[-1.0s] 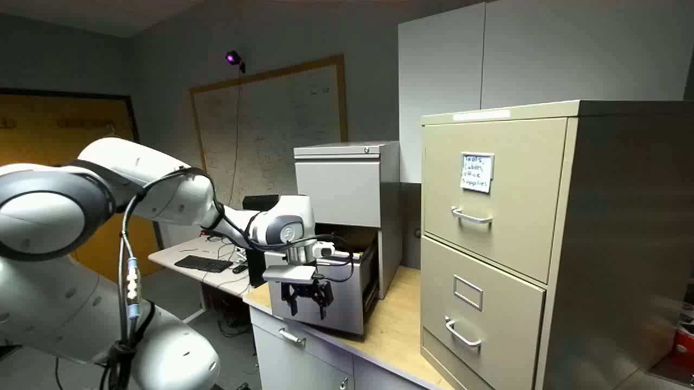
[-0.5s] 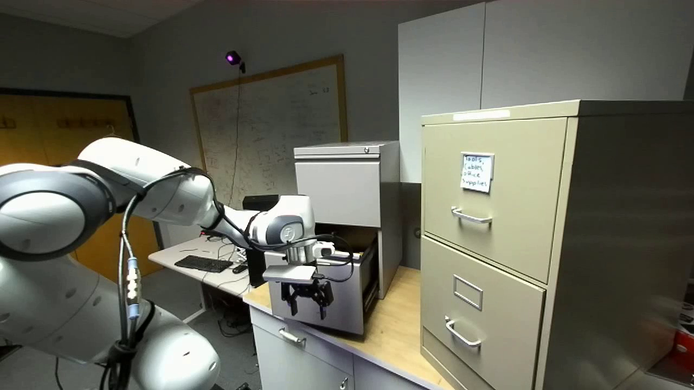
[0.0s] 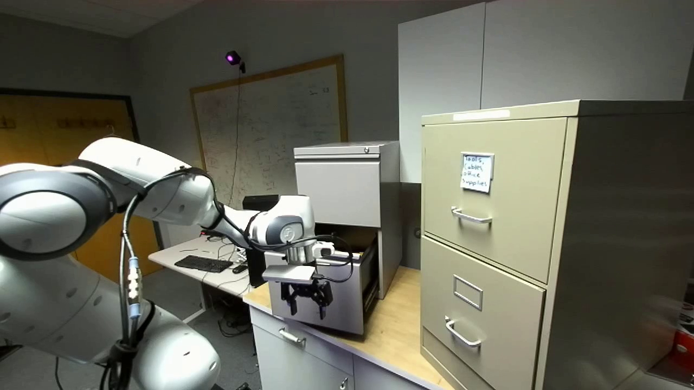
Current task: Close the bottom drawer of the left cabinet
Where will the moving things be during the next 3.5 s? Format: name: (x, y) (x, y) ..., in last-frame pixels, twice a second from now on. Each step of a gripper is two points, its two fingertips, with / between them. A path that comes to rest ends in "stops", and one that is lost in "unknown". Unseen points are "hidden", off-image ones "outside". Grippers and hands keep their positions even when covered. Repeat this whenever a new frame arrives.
gray metal drawer: (322, 284) (322, 284) (322, 284) (324, 281) (326, 279) (331, 272) (337, 264) (339, 260)
gripper: (323, 318)/(296, 314) (314, 309)/(299, 306) (311, 286)/(311, 286) (311, 280)/(311, 280) (311, 268)/(311, 268) (311, 249)/(311, 249) (320, 241)/(320, 241) (324, 232)/(324, 232)

